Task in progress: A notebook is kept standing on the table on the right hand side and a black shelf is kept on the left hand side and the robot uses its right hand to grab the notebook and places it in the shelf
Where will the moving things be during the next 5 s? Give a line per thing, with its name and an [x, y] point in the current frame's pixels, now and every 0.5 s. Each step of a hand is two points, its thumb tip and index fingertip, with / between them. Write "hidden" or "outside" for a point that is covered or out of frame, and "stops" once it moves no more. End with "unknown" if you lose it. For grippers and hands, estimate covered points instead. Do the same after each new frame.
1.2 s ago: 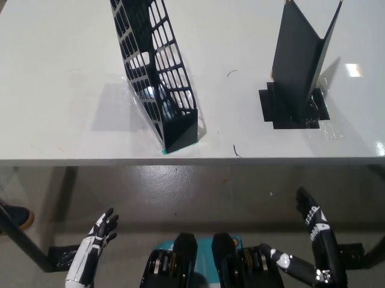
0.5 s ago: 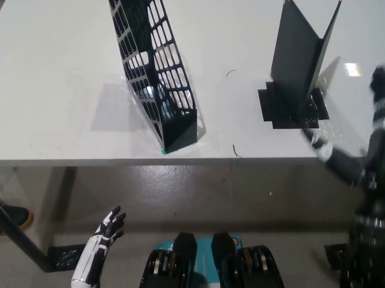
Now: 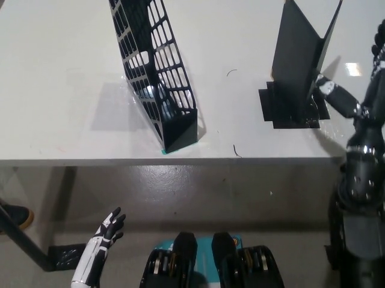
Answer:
black notebook: [300, 59] [299, 58] [303, 55] [298, 40] [298, 19] [247, 8] [183, 0] [177, 1] [165, 24] [154, 40] [146, 51]
right robot hand: [313, 72]/[384, 20] [282, 60]/[340, 21] [295, 44]/[331, 27] [297, 25]/[326, 14] [296, 4]/[329, 2] outside outside [165, 0]/[202, 0] [152, 1]/[183, 0] [130, 1]/[167, 0] [108, 6]/[162, 0]

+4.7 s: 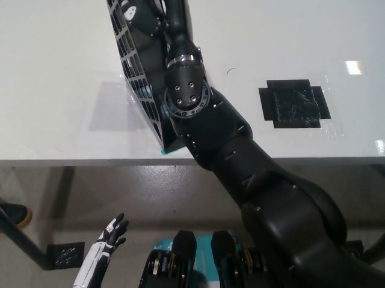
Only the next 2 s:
black notebook: [150, 44] [144, 53] [143, 53] [143, 53] [138, 55]
left robot hand: [125, 239]/[128, 221] [125, 239]/[128, 221] [125, 240]/[128, 222] [126, 240]/[129, 222] [128, 229]/[131, 211]
right robot hand: [121, 0]/[162, 0] [116, 7]/[174, 0] [177, 1]/[240, 0] [239, 43]/[311, 0] [273, 186]/[334, 124]

